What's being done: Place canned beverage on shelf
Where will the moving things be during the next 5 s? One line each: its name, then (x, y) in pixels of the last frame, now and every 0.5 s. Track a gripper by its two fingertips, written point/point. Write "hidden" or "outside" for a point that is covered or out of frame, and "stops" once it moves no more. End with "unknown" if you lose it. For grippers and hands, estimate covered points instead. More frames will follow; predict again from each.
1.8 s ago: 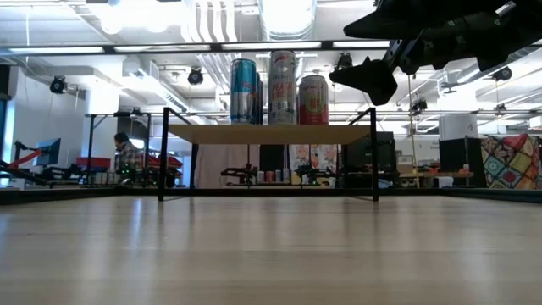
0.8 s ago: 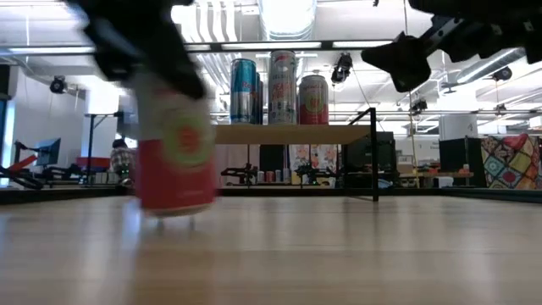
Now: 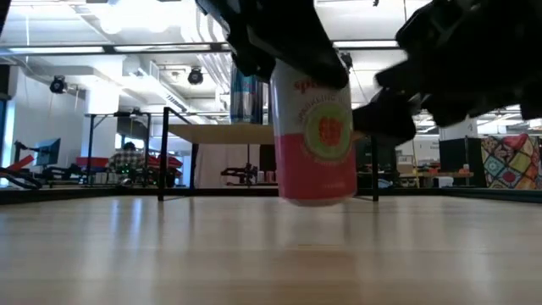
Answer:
pink and white Spindrift can: (313, 130) (345, 134) (348, 142) (362, 117) (379, 84) (380, 62) (358, 55) (335, 48) (331, 51) (326, 54) (321, 57)
robot's left gripper: (323, 89)/(338, 71) (353, 86)/(371, 66) (356, 81)/(377, 56) (331, 46)/(357, 29) (308, 43)/(335, 27) (253, 73)/(273, 50) (246, 78)/(266, 65) (238, 77)/(253, 61) (227, 82)/(240, 69) (240, 42)/(249, 16) (256, 25)/(268, 1)
robot's right gripper: (375, 79)/(339, 116) (343, 112)/(315, 142) (342, 112)/(319, 138) (339, 99)/(321, 128) (373, 56)/(359, 85) (377, 47)/(365, 74) (337, 42)/(333, 65) (329, 36)/(327, 58) (319, 37)/(318, 59) (326, 41)/(322, 65) (316, 47)/(317, 65)

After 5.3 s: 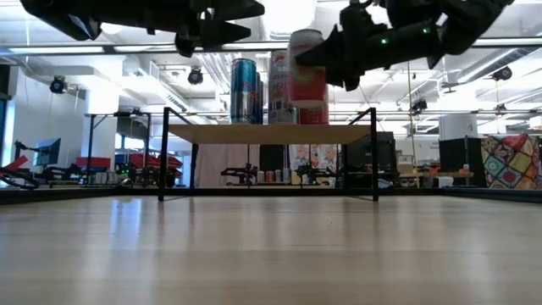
pink and white Spindrift can: (307, 69) (318, 84) (319, 93) stops
robot's left gripper: (254, 29)/(267, 8) (254, 38)/(266, 19) (254, 36)/(267, 17) (254, 38)/(267, 19) (254, 39)/(267, 21) (254, 43)/(267, 26) (256, 41)/(265, 23) (252, 41)/(255, 35) (211, 50)/(211, 50) (184, 61)/(184, 61) (181, 49)/(181, 49)
robot's right gripper: (300, 60)/(305, 74) (311, 77)/(317, 87) (315, 85)/(320, 97) (314, 91)/(319, 103) (313, 87)/(319, 102) (333, 70)/(337, 88) (370, 60)/(367, 84) (395, 39)/(386, 60) (423, 19)/(414, 33) (427, 39)/(421, 48) (439, 33)/(434, 41)

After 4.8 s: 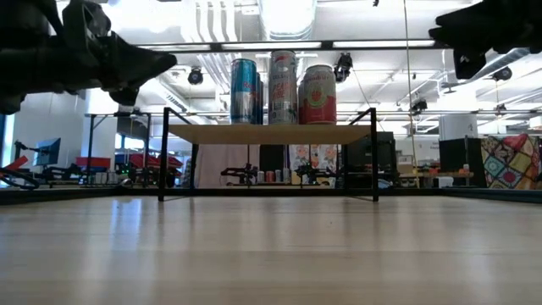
robot's left gripper: (184, 58)/(184, 58) (176, 40)/(176, 40) (157, 35)/(157, 34) (141, 39)/(141, 39) (144, 56)/(144, 56) (144, 62)/(144, 62) (138, 51)/(138, 51) (140, 79)/(140, 78) (142, 95)/(142, 95) stops
robot's right gripper: (431, 37)/(426, 44) (444, 37)/(438, 45) (442, 40)/(437, 48) (441, 41)/(437, 48) (434, 59)/(431, 66) (435, 70)/(430, 76) (434, 65)/(429, 71) (435, 81)/(431, 86) stops

